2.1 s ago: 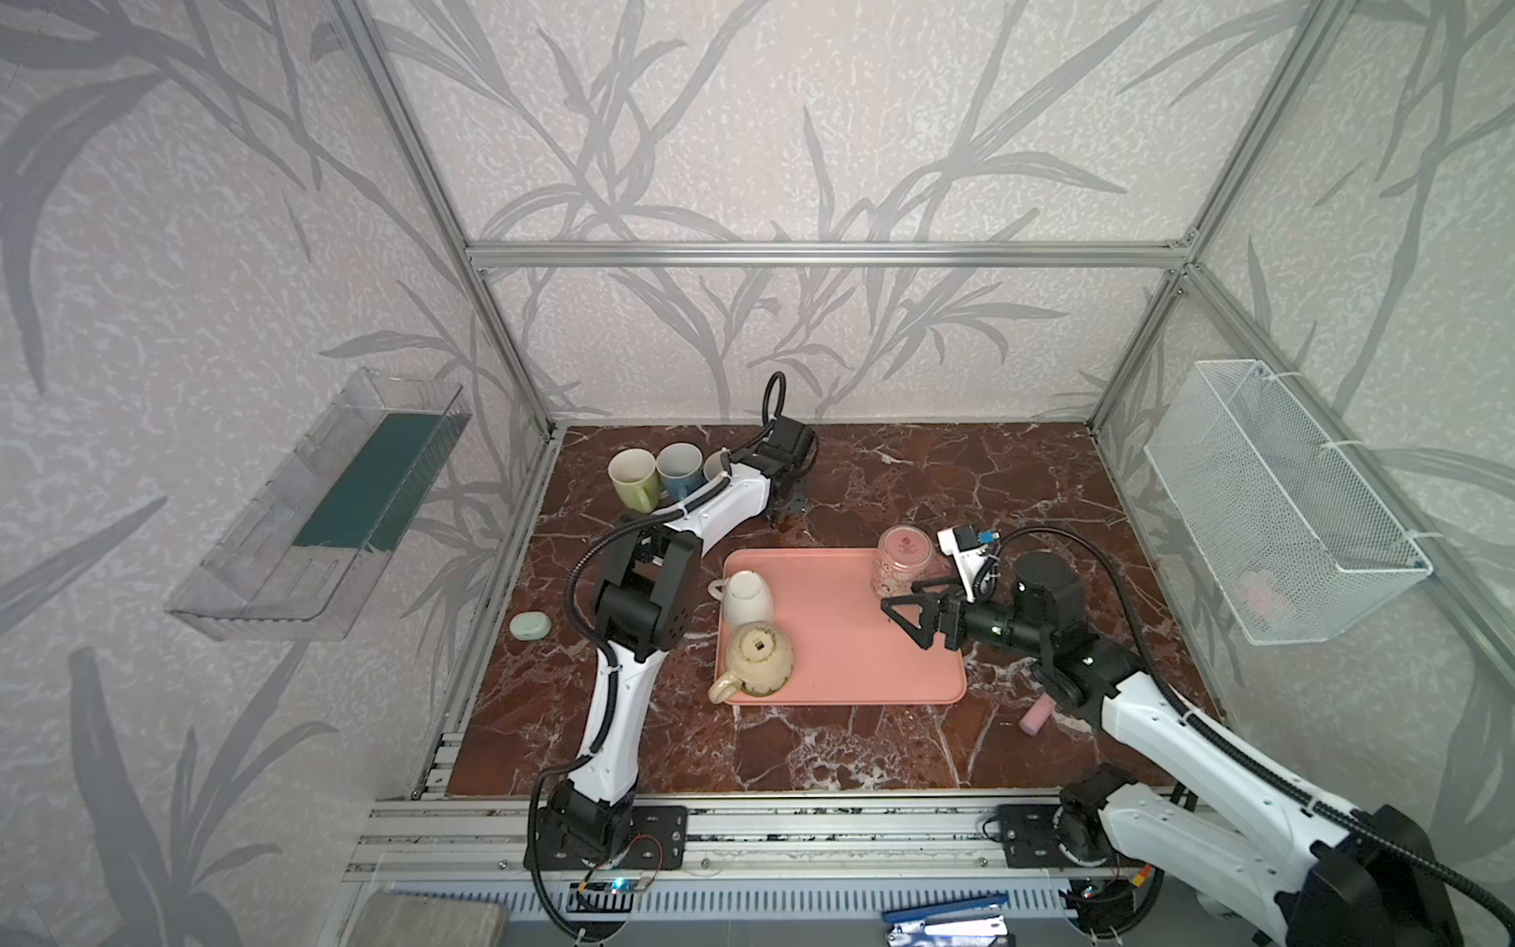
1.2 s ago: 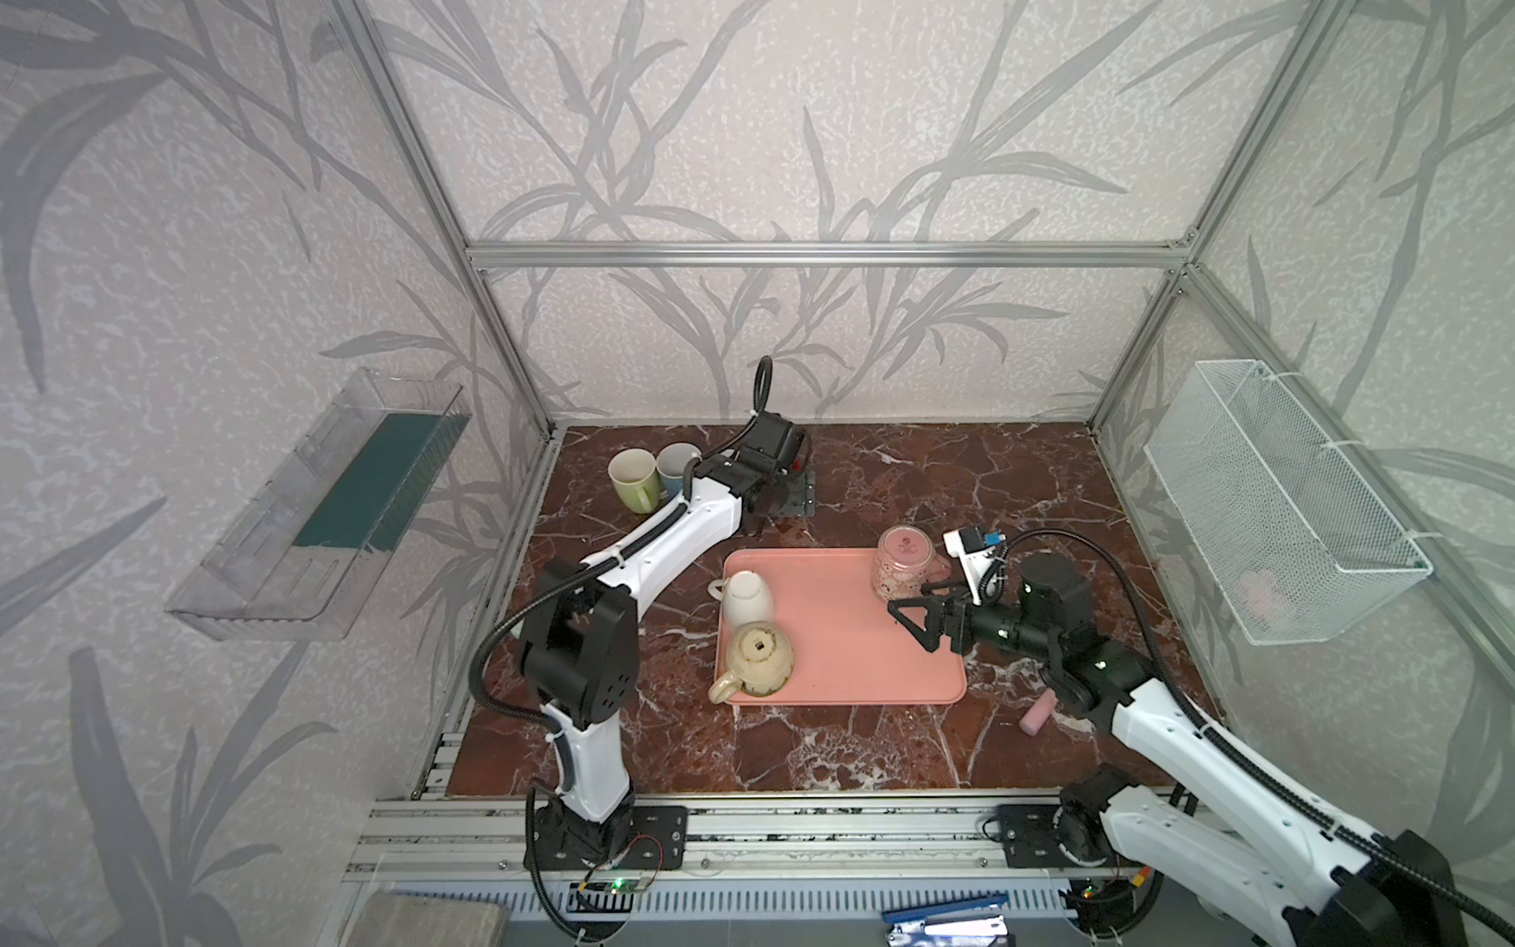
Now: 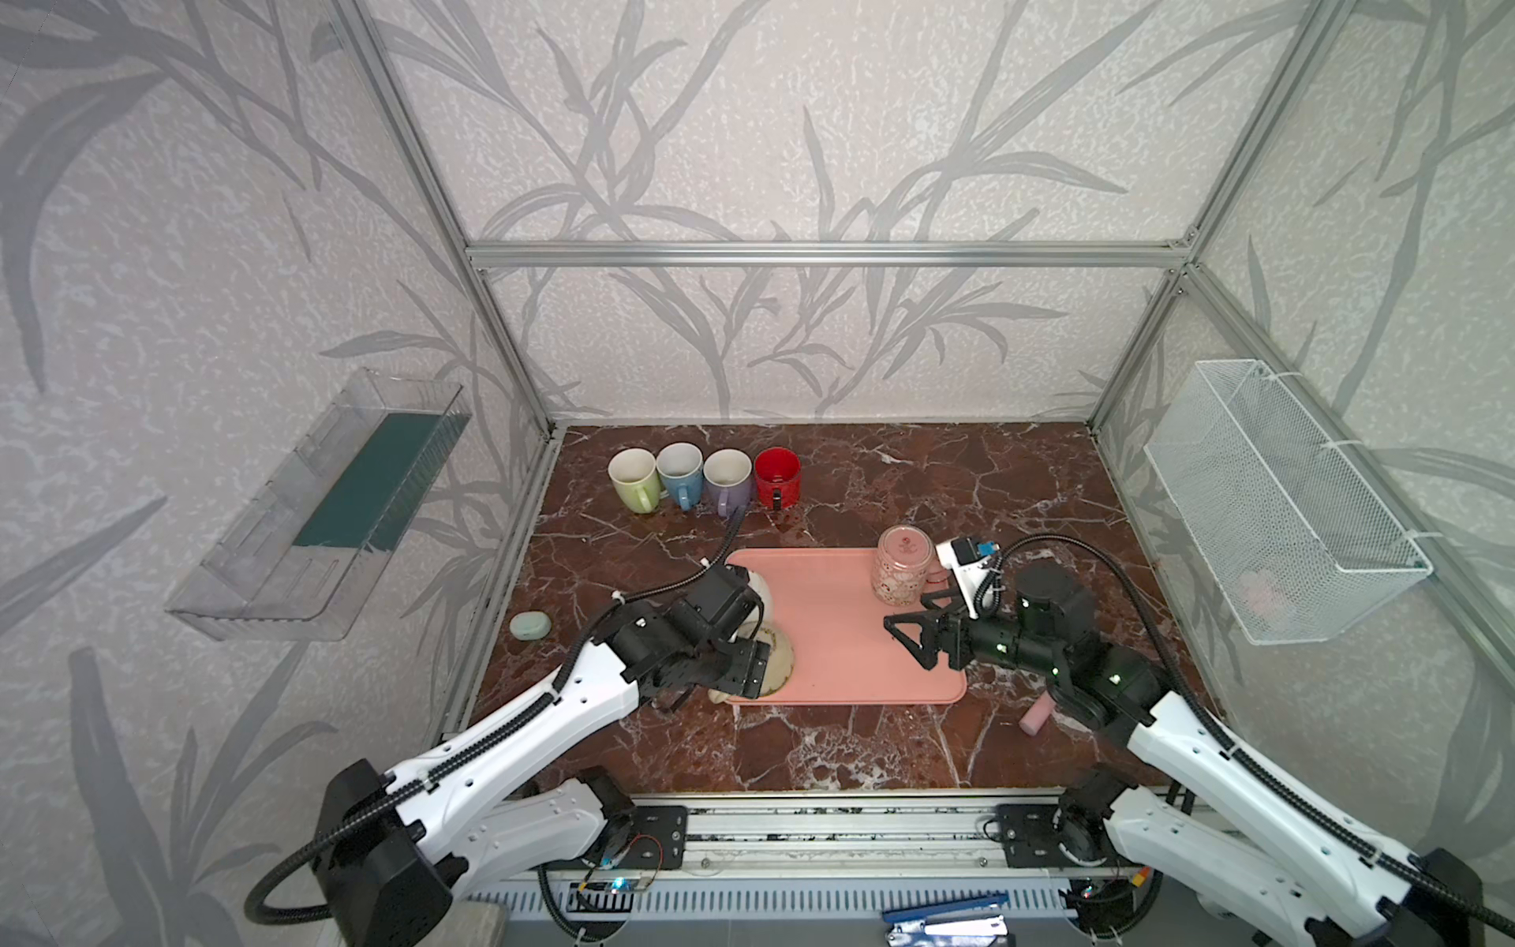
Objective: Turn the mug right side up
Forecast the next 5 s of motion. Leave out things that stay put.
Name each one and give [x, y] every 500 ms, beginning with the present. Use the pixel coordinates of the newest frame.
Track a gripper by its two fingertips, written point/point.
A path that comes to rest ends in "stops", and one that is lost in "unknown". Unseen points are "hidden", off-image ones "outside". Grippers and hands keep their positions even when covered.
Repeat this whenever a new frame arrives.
beige patterned mug: [757, 658] [759, 656] [761, 654] [762, 653] [762, 652] [763, 650] [765, 649] [772, 642] [781, 623] [787, 591] [801, 554]
robot's left gripper: [709, 656]/[763, 670] [714, 678]/[765, 690] [728, 682]/[761, 689] [739, 682]/[762, 687] [743, 681]/[761, 685] [751, 681]/[760, 682] [756, 679]/[764, 681] [763, 678]/[771, 679] [770, 662]/[778, 662] [785, 631]/[791, 631] [804, 596]/[810, 595]
robot's right gripper: [885, 623]/[920, 601] [885, 624]/[921, 602] [887, 627]/[922, 605] [890, 634]/[926, 610] [889, 635]/[925, 612] [889, 635]/[925, 612] [889, 635]/[925, 611] [890, 639]/[925, 616] [887, 641]/[922, 621] [889, 637]/[917, 625] [882, 630]/[895, 621]

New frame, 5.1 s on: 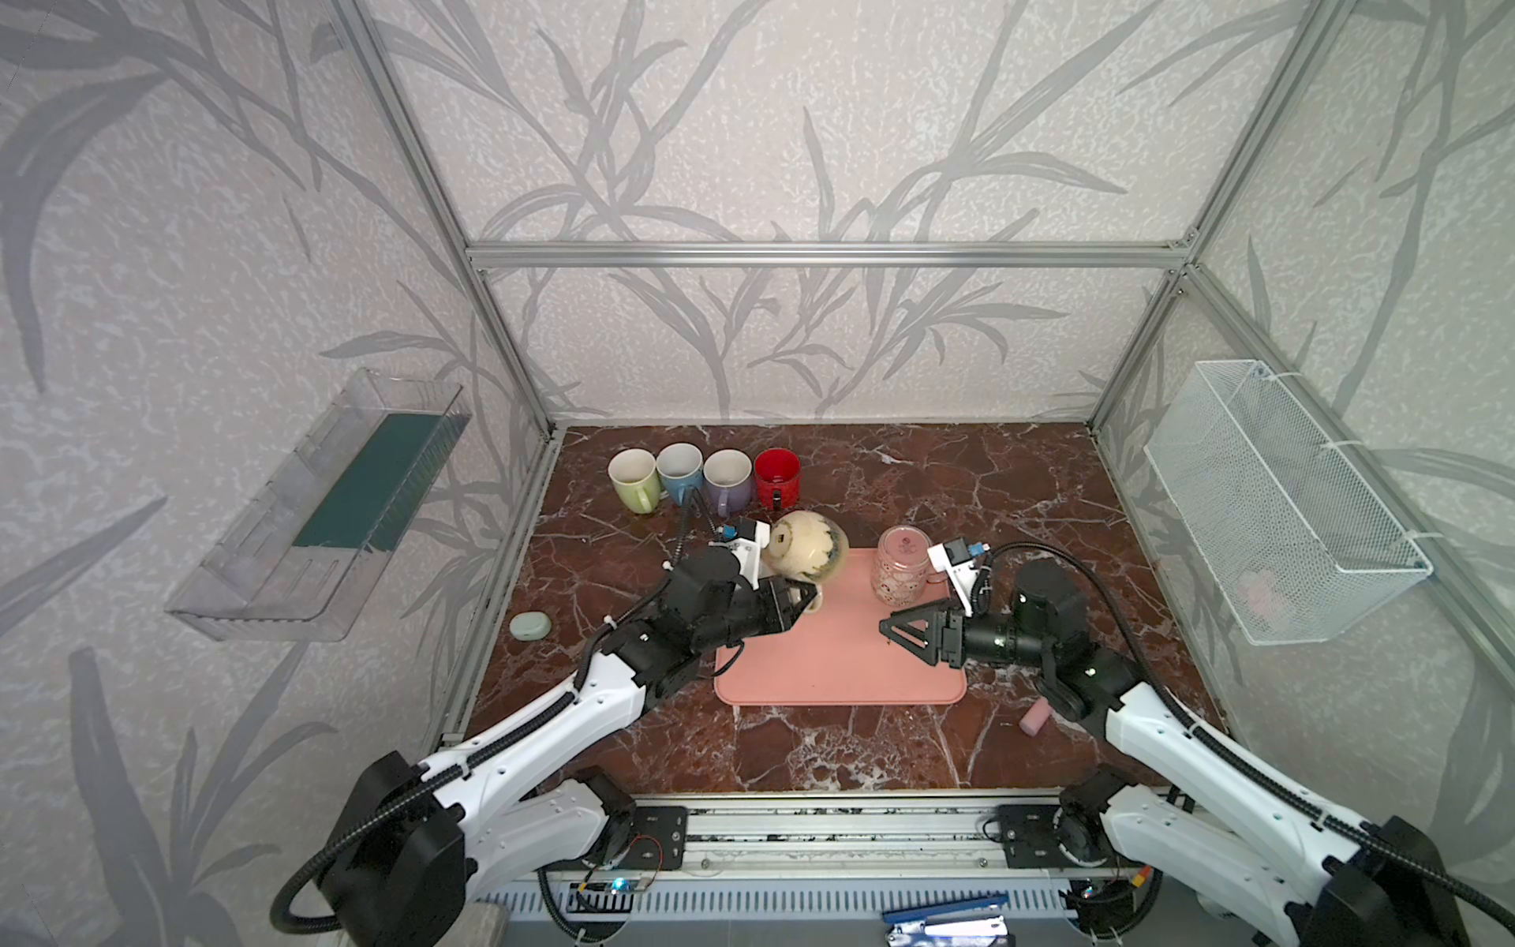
beige patterned mug: [805, 547] [816, 527] [821, 518] [825, 510] [825, 503] [823, 503] [824, 506] [831, 512] stops
robot's left gripper: [808, 590]/[813, 589] [824, 565]/[829, 563] [827, 561]/[831, 559] [830, 550]/[833, 549] [833, 545]/[837, 543] [832, 548]/[835, 546] [831, 550]/[834, 548] [835, 556]/[838, 556] stops
robot's right gripper: [880, 626]/[890, 620] [866, 610]/[873, 607] [852, 585]/[856, 585] [843, 571]/[847, 572] [837, 558]/[840, 559] [831, 545]/[832, 547] [831, 548]/[831, 549] [839, 559]/[840, 560] stops

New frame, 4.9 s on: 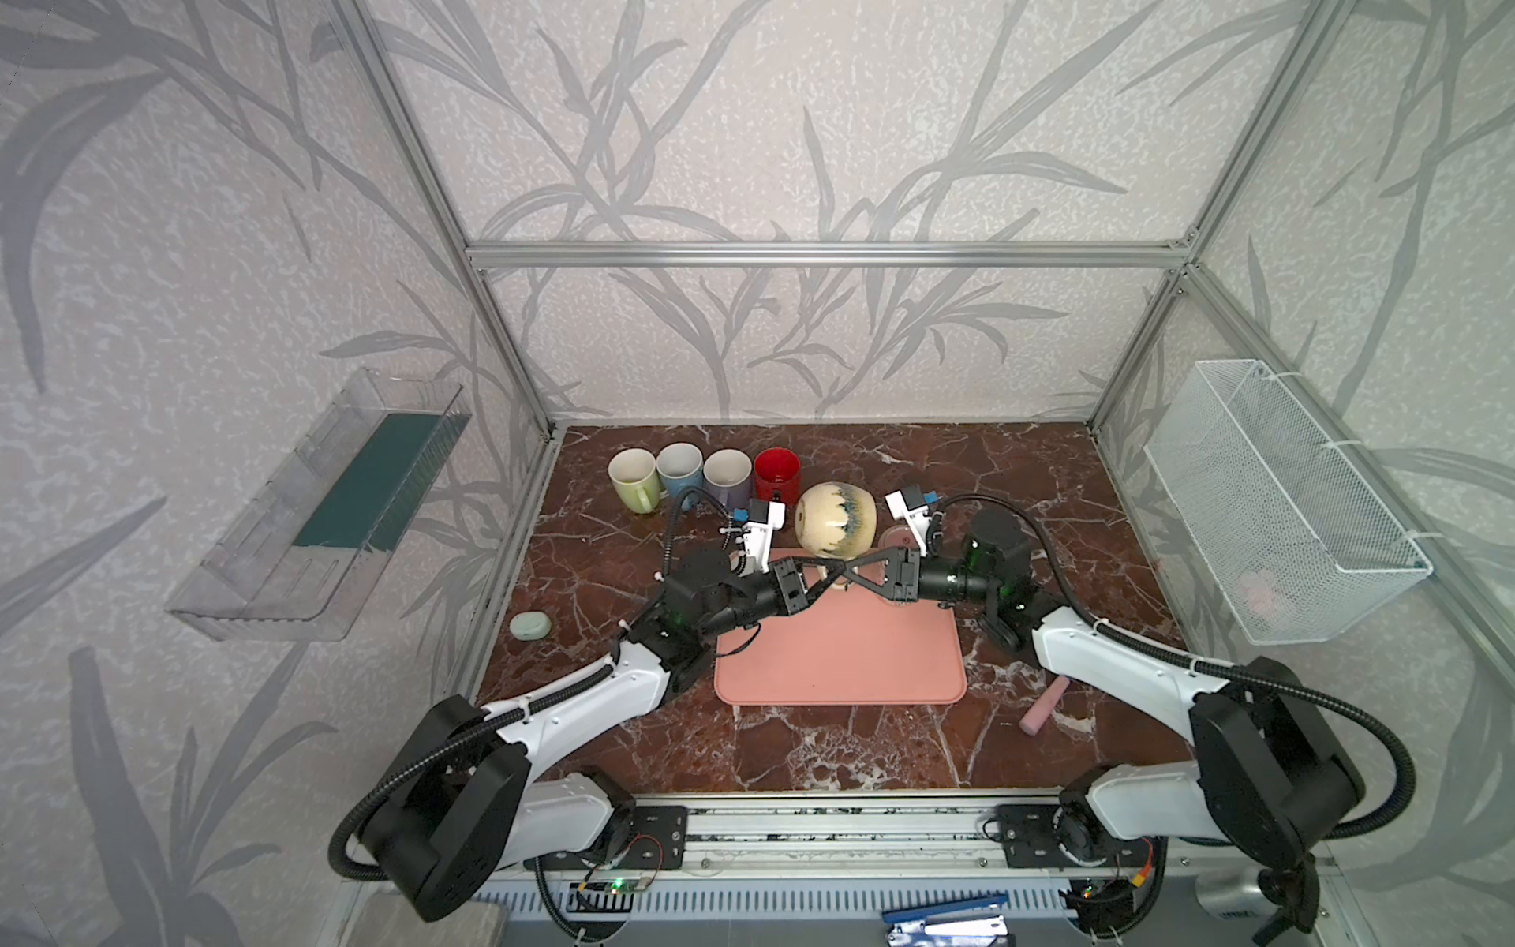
robot's left gripper: [835, 564]/[840, 563] [828, 562]/[833, 562] [830, 564]/[834, 563] [831, 559]/[834, 558] [829, 556]/[832, 556] [829, 559]/[832, 558] [829, 558]/[833, 557] [832, 554]/[836, 554] [831, 555]/[835, 554] [818, 559]/[826, 558] [799, 556]/[824, 555]

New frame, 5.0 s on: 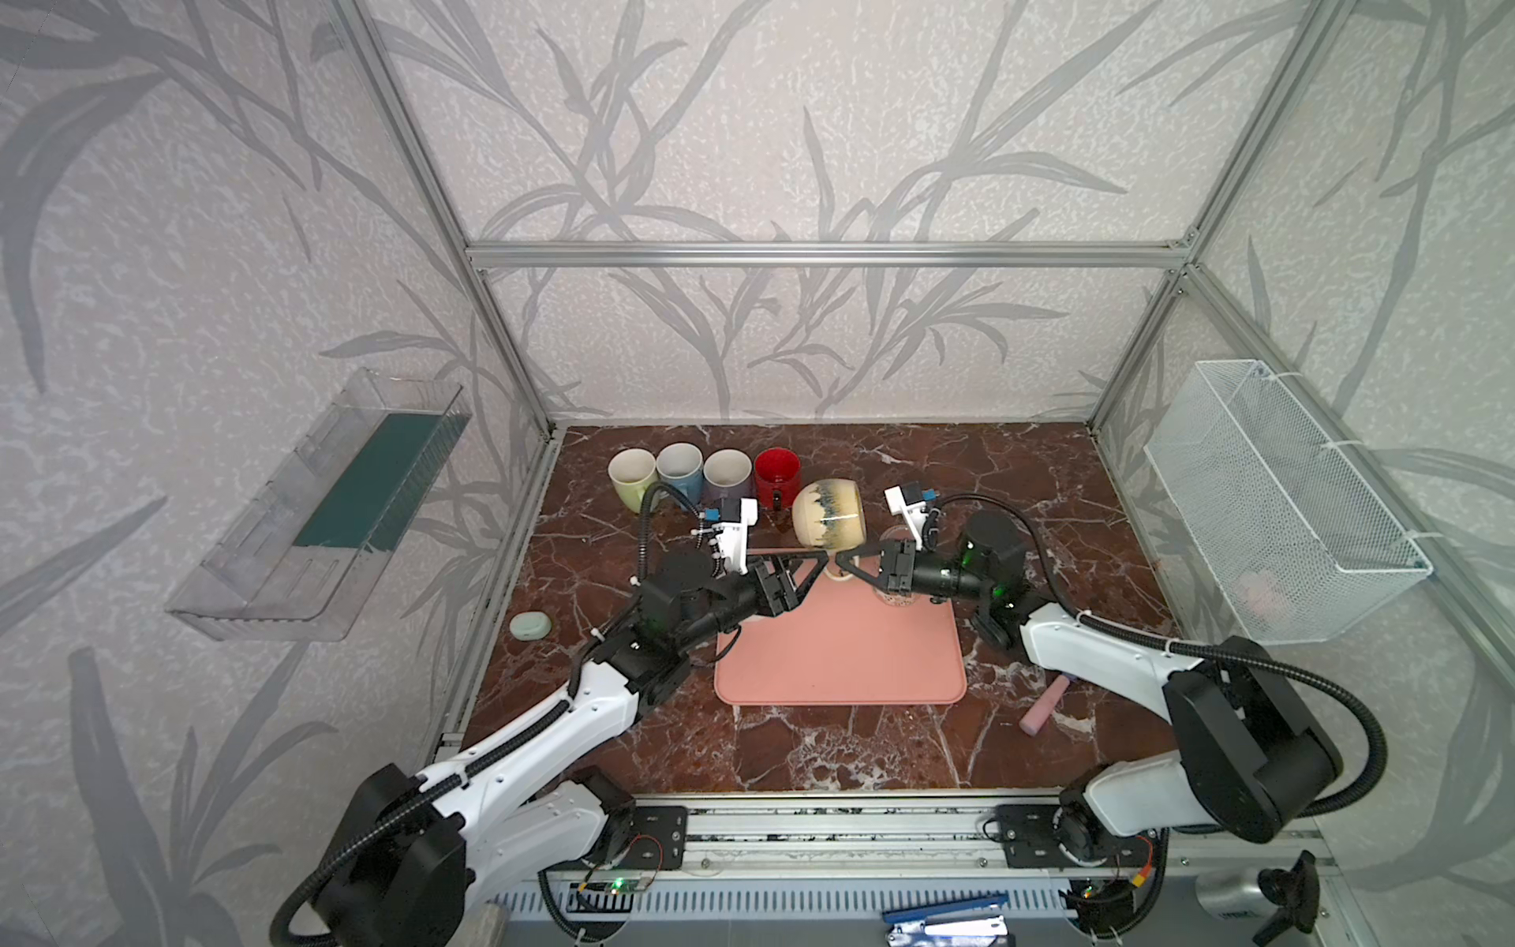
beige patterned mug: [829, 518] [831, 518] [837, 492] [845, 479] [840, 466] [845, 464] [843, 467] [838, 470] stops
robot's left gripper: [800, 556]/[824, 555] [767, 558]/[809, 558] [707, 564]/[764, 571] [671, 581]/[736, 593] [657, 581]/[724, 592] [650, 581]/[718, 593] stops
robot's right gripper: [837, 558]/[839, 559] [839, 558]/[842, 560] [842, 525]/[847, 527] [845, 508]/[852, 511] [840, 494]/[848, 496] [844, 491]/[853, 492] [847, 495]/[857, 495] [843, 494]/[853, 492] [836, 495]/[846, 493] stops

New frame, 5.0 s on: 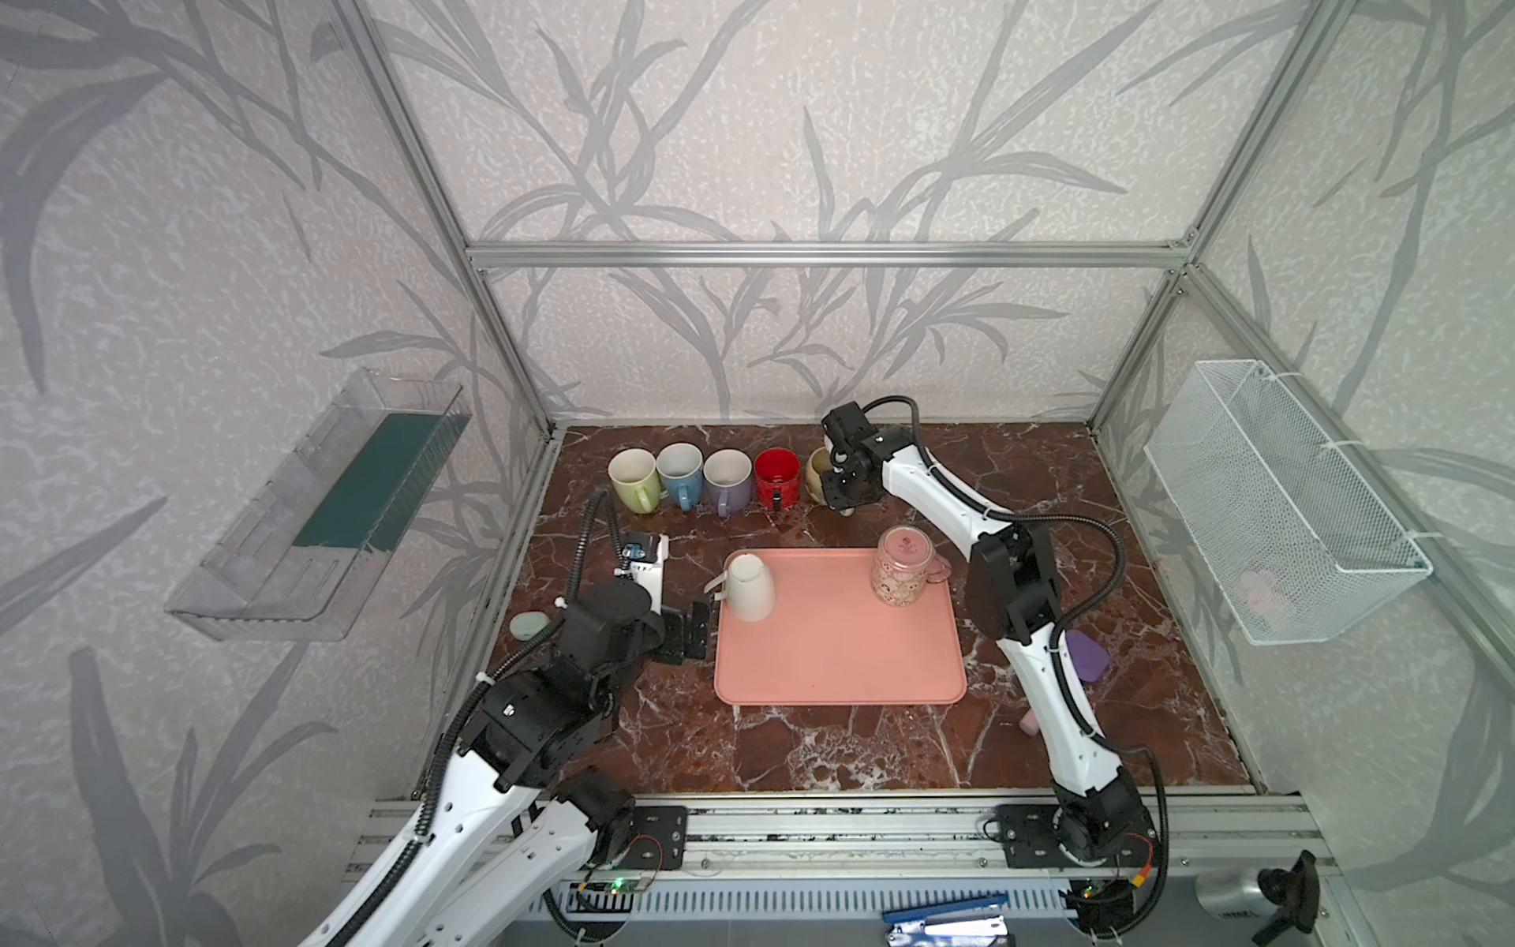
robot's left gripper: [643, 585]/[712, 596] [651, 587]/[719, 599] [656, 583]/[720, 593] [661, 579]/[708, 581] [668, 562]/[727, 573] [696, 554]/[749, 568] [725, 552]/[774, 564] [739, 580]/[787, 591] [743, 604]/[792, 617] [740, 622]/[775, 630] [737, 627]/[765, 633]
robot's right gripper: [828, 500]/[852, 495] [829, 502]/[864, 492] [841, 514]/[877, 503] [868, 543]/[903, 528] [887, 607]/[918, 592] stops

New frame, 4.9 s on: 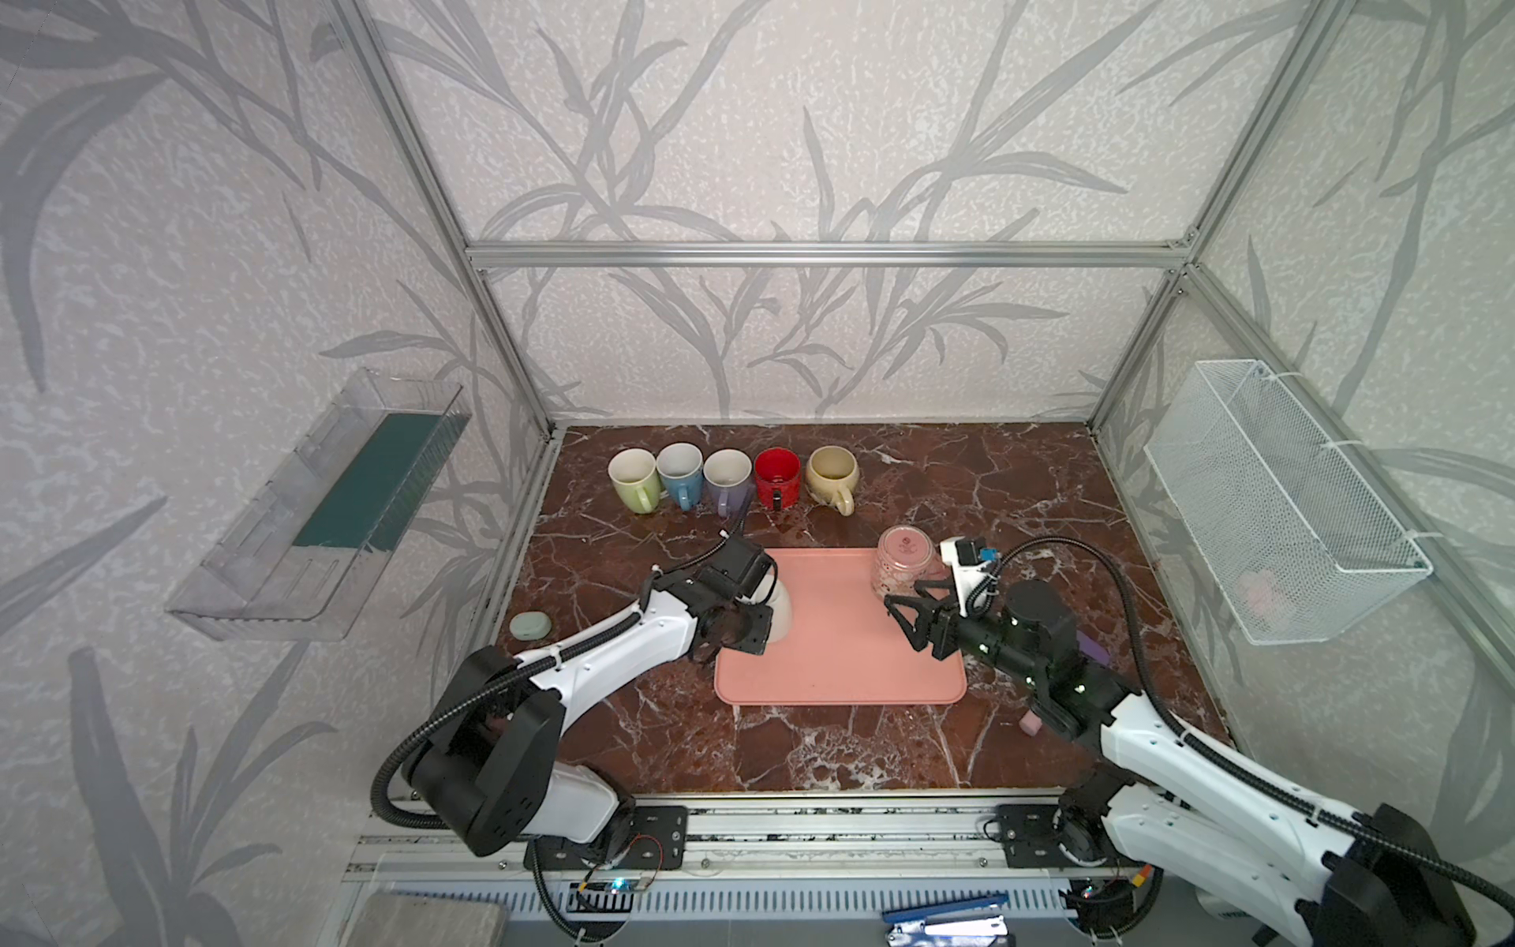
white mug: [765, 608] [765, 606] [762, 605] [760, 603] [764, 594] [776, 570] [799, 522] [818, 477] [827, 449] [839, 441] [847, 434]
robot's left gripper: [737, 627]/[765, 633] [742, 624]/[762, 629] [746, 624]/[750, 625] [749, 624]/[754, 625] [748, 621]/[752, 622] [764, 594]/[769, 595] [787, 547]/[792, 548] [807, 509]/[811, 511] [818, 487]/[821, 488] [831, 479]/[834, 480] [838, 471]/[841, 471]
robot's right gripper: [885, 600]/[913, 586] [884, 601]/[913, 587] [884, 601]/[913, 587] [883, 602]/[911, 589] [878, 610]/[906, 597] [872, 610]/[899, 596] [850, 609]/[867, 589] [856, 531]/[854, 525] [865, 503]/[855, 495] [855, 487]/[847, 484] [855, 477]/[852, 475]

